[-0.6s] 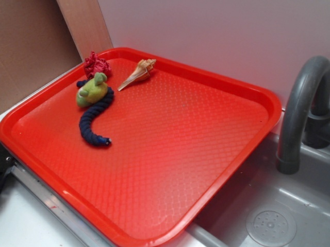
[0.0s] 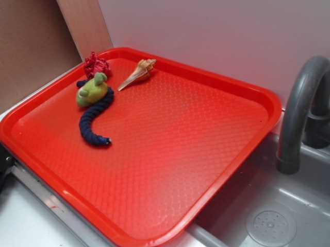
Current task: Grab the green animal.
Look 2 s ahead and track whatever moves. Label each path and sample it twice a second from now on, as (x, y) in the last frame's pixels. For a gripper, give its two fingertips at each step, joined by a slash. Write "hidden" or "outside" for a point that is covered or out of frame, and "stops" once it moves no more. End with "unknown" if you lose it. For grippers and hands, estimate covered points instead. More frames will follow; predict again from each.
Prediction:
green plush animal: (92, 91) (92, 91) (92, 91) (82, 77) (72, 64)
black robot gripper: outside (25, 63)/(46, 38) (55, 86)/(72, 63) (58, 82)/(71, 61) (62, 77)/(71, 59)

